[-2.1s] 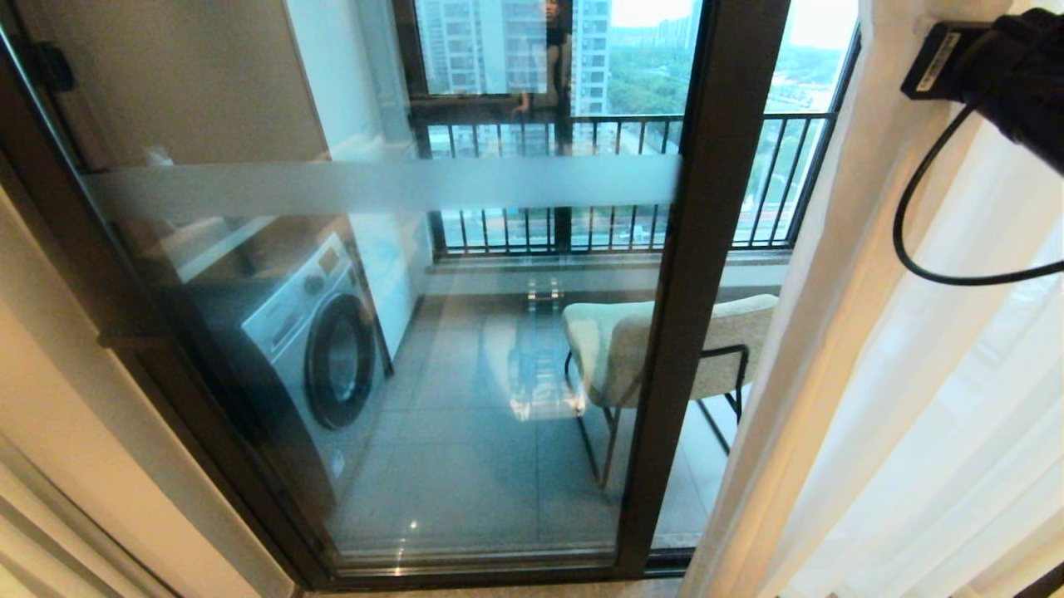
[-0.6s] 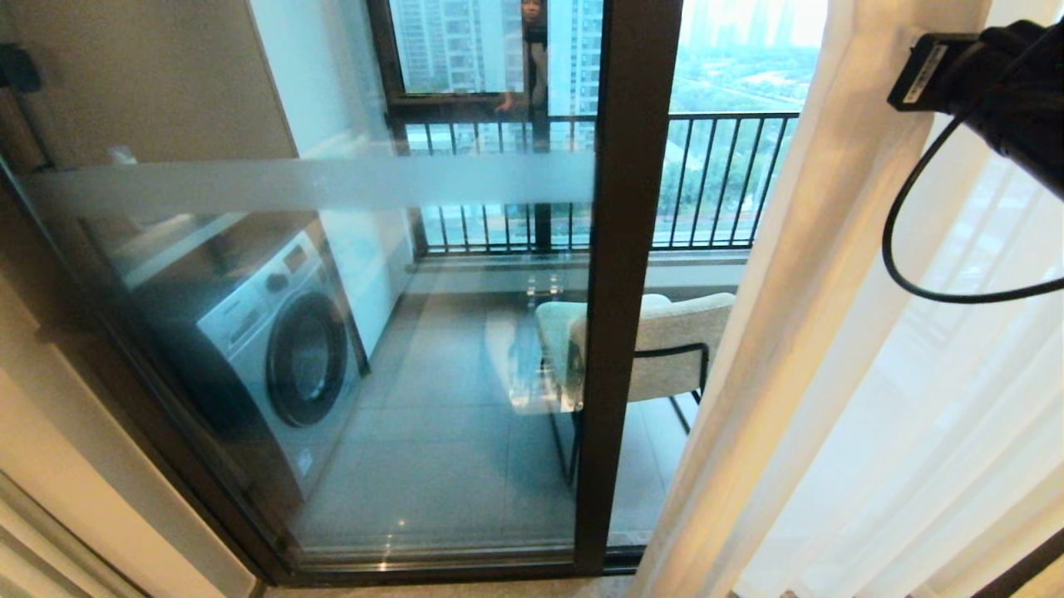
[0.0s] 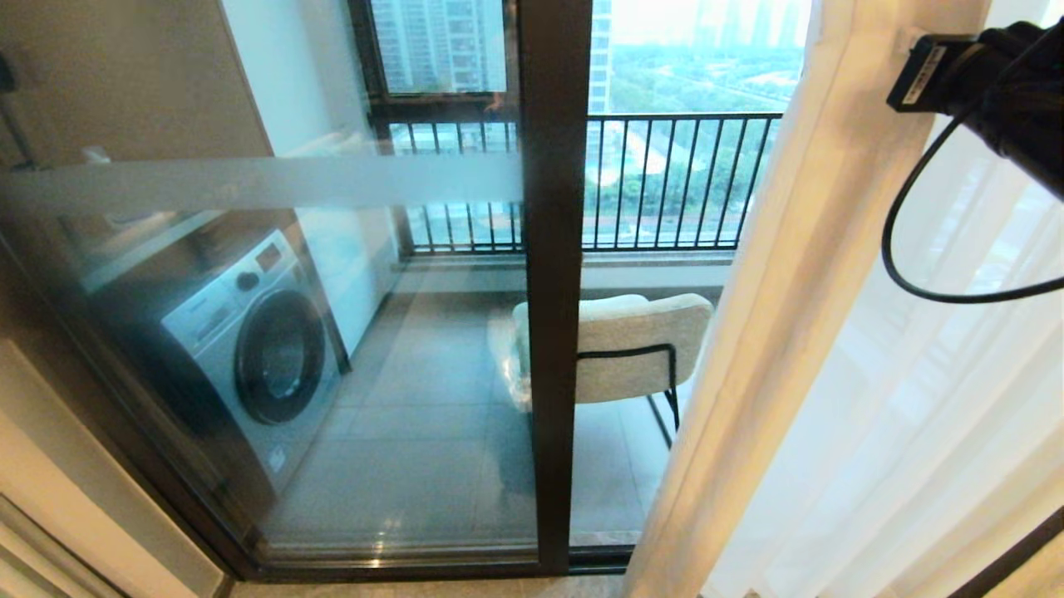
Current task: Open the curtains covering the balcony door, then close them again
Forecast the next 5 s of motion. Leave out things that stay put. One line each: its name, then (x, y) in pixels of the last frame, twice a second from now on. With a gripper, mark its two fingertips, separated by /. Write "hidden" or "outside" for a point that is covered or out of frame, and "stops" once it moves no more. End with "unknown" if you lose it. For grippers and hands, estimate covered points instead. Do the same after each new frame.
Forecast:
white sheer curtain: (878, 316) (870, 310) (854, 305) (828, 296) (791, 284) (765, 274) (742, 270) (728, 268) (747, 268) (768, 267) (786, 264)
robot's right gripper: (915, 22)/(918, 22) (915, 23)/(918, 23) (915, 22)/(919, 22) (916, 21)/(919, 21) (916, 21)/(920, 21) (917, 21)/(920, 21) (915, 22)/(919, 23) (914, 26)/(918, 26) (915, 25)/(919, 25) (921, 23)/(925, 23) (984, 18)/(988, 19)

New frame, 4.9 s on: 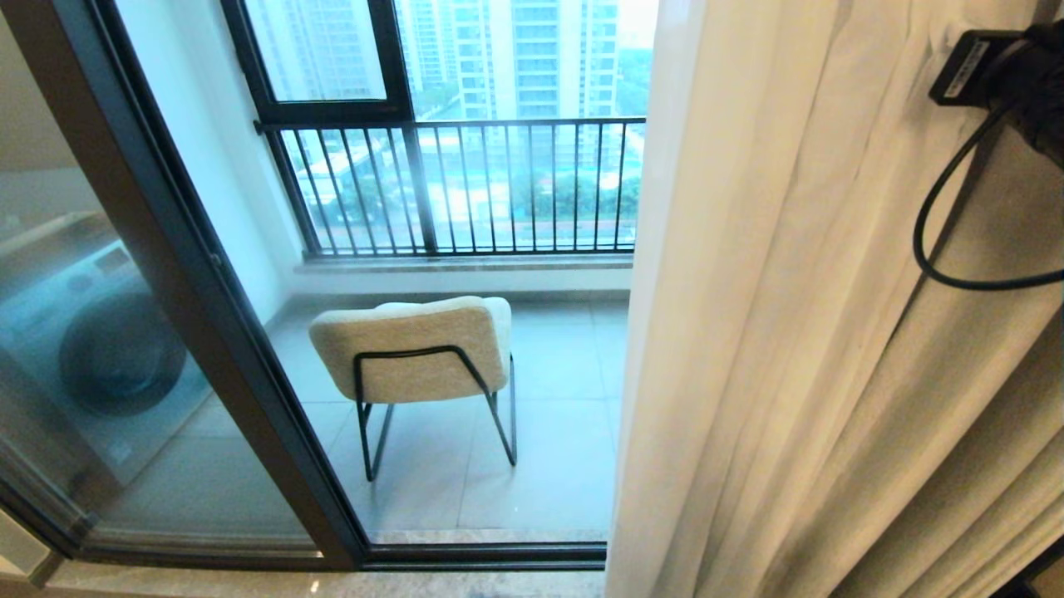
white sheer curtain: (778, 264) (810, 265) (859, 274) (894, 290) (913, 297) (915, 301) (918, 301) (912, 296) (895, 283) (883, 275) (883, 276)
robot's right gripper: (963, 19)/(967, 19) (1061, 8)/outside outside outside outside outside outside outside outside outside (1057, 45)/outside

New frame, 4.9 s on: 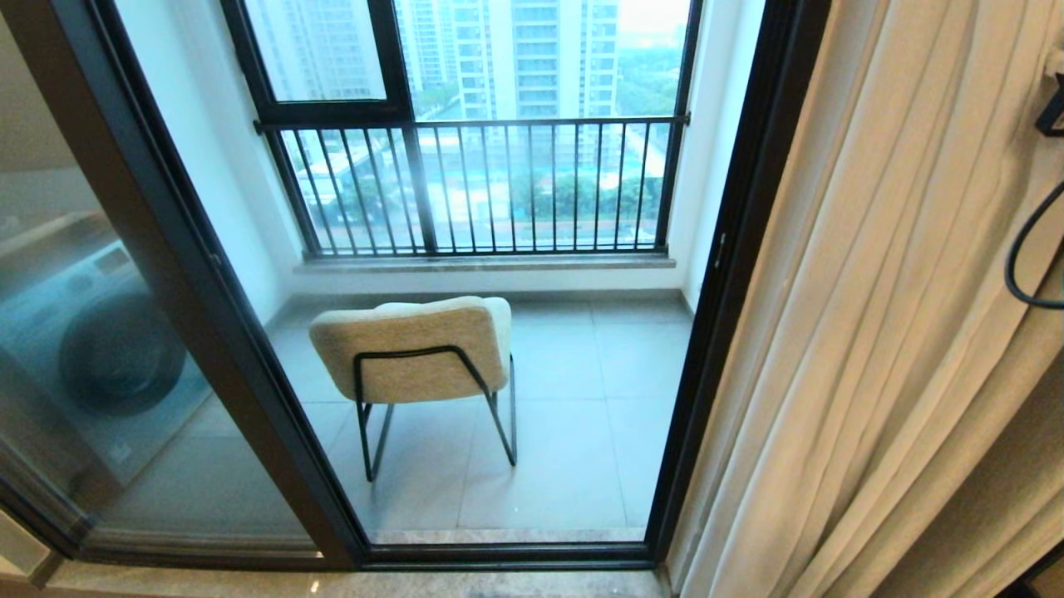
robot's right gripper: (1062, 44)/outside (1030, 60)/outside (1032, 83)/outside (1052, 181)/outside outside outside outside outside outside outside outside

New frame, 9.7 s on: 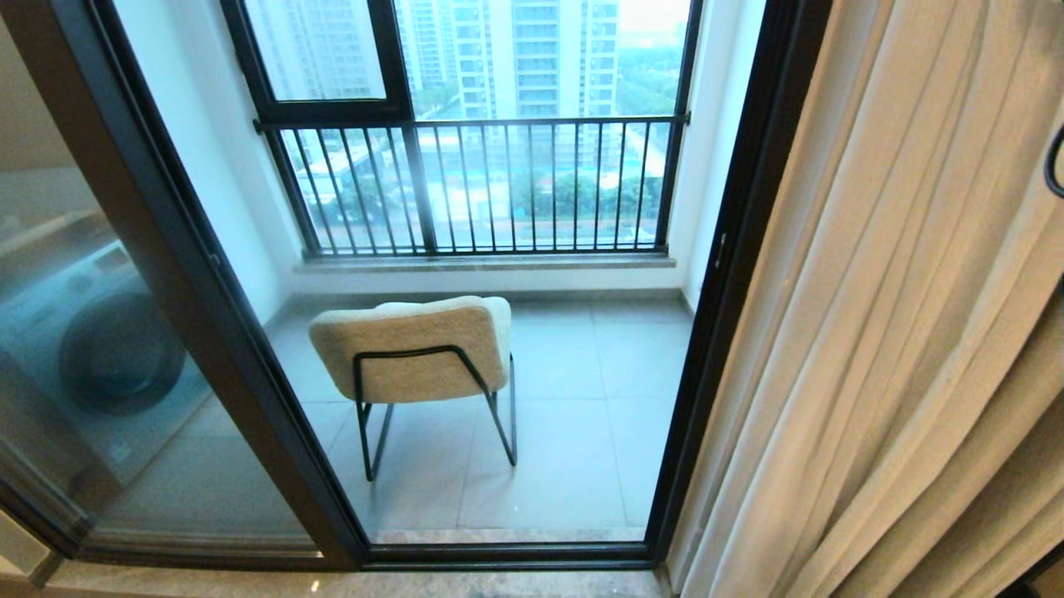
white sheer curtain: (885, 272) (877, 270) (869, 267) (867, 264) (866, 263) (864, 264) (862, 263) (861, 262) (861, 262) (863, 264) (876, 272)

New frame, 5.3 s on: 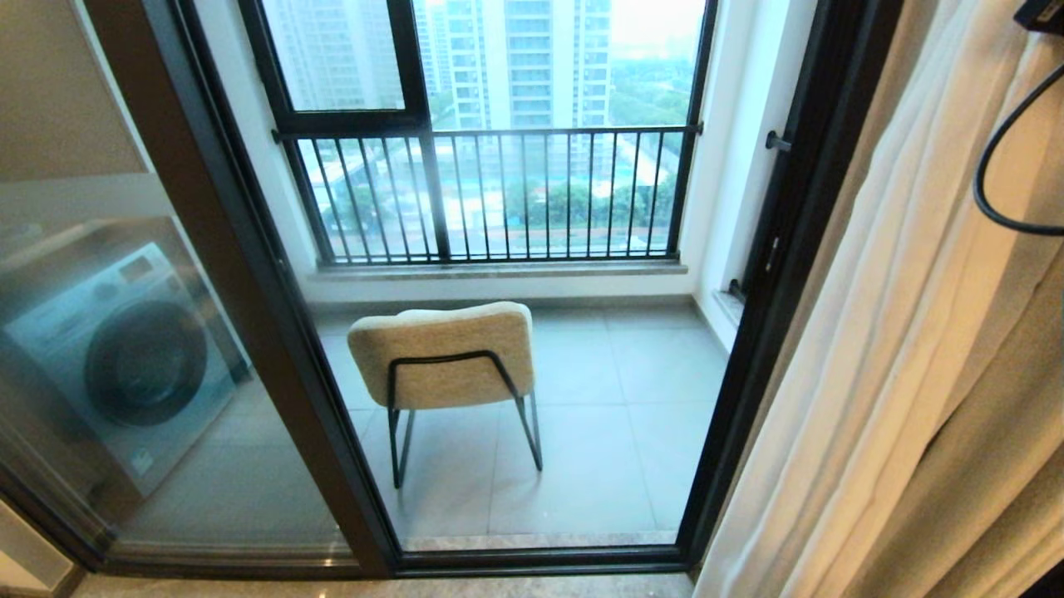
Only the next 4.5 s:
white sheer curtain: (886, 277) (905, 301) (914, 321) (923, 340) (931, 346) (934, 351) (936, 351) (934, 349) (926, 346) (913, 346)

